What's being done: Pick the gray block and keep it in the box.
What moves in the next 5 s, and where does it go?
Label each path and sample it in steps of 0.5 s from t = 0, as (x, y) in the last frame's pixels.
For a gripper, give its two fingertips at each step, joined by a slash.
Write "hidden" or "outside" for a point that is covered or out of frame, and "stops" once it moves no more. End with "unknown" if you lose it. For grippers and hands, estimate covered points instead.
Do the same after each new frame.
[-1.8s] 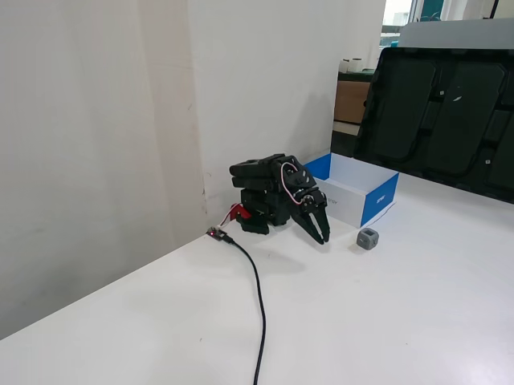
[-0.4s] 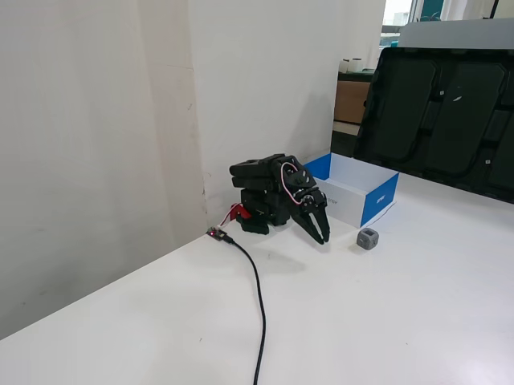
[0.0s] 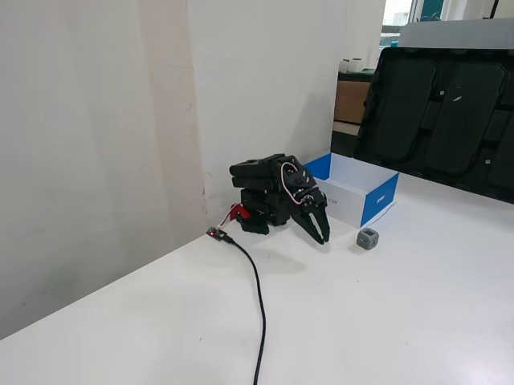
gripper: (325, 243)/(325, 243) (324, 241)/(324, 241) (328, 236)/(328, 236) (337, 225)/(337, 225) (343, 221)/(343, 221) (352, 219)/(352, 219) (356, 219)/(356, 219) (359, 223)/(369, 226) (362, 227)/(378, 234) (360, 229)/(377, 237) (359, 233)/(377, 242)

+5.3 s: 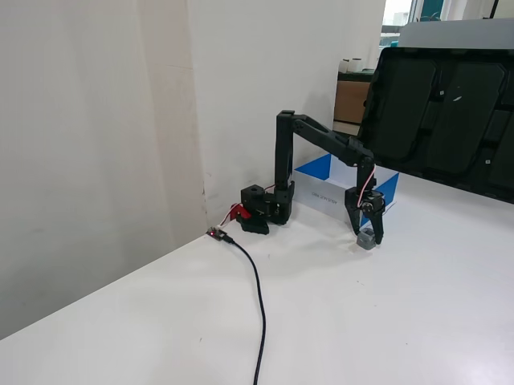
gray block: (367, 238) (364, 237) (366, 239) (380, 210) (369, 183) (353, 156) hidden hidden hidden hidden hidden
gripper: (360, 234)/(376, 242) (360, 234)/(370, 239) (363, 236)/(373, 241) (375, 214)/(386, 217) (367, 174)/(379, 172) (344, 157)/(355, 153) (340, 159)/(361, 152) (345, 165)/(351, 162) (363, 184)/(369, 182) (360, 201)/(364, 200) (350, 222)/(353, 221)

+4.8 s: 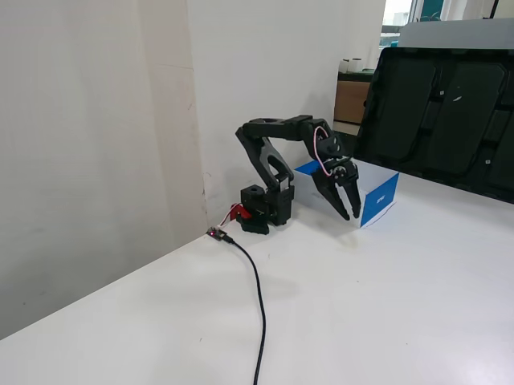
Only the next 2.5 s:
gripper: (353, 217)/(356, 216) (347, 223)/(347, 223) (341, 230)/(341, 230) (334, 238)/(334, 238) (332, 241)/(332, 241) (331, 242)/(331, 242)

